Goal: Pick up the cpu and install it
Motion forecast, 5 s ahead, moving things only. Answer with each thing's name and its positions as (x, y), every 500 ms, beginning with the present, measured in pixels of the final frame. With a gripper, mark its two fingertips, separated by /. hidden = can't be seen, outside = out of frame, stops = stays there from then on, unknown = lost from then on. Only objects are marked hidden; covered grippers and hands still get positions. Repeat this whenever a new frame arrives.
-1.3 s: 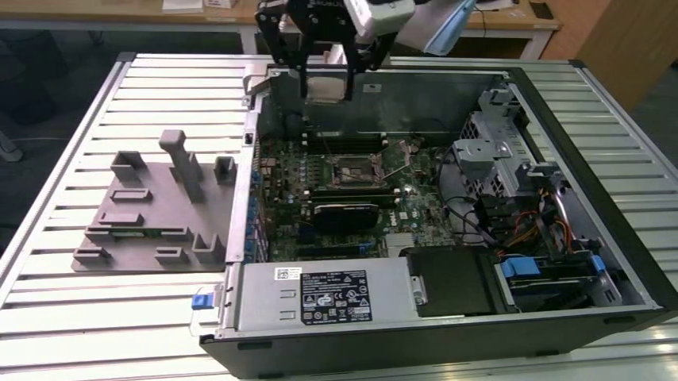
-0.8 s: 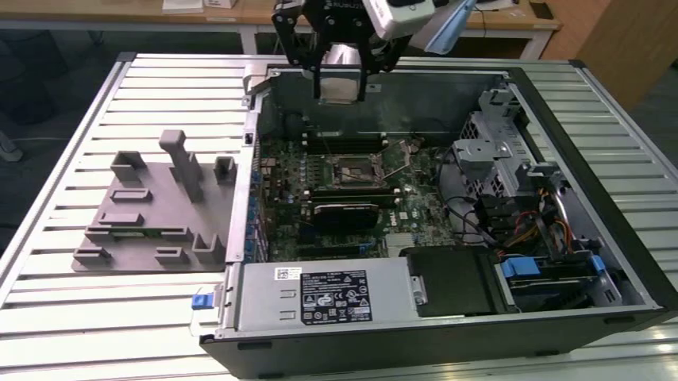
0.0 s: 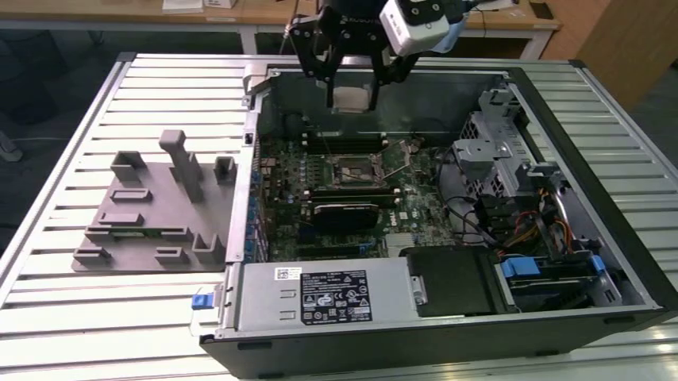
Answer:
silver square CPU: (351, 98) (353, 106) (356, 114) (358, 121) (360, 126) (361, 131) (363, 136) (365, 137) (368, 138) (369, 142) (367, 150)
gripper: (367, 115)/(332, 113) (369, 120)/(335, 118) (371, 124)/(337, 122) (373, 135)/(340, 133) (373, 143)/(341, 141) (374, 146)/(343, 144) (376, 148)/(346, 146) (378, 146)/(350, 145) (380, 149)/(351, 148) (380, 153)/(352, 152) (378, 162)/(350, 161)

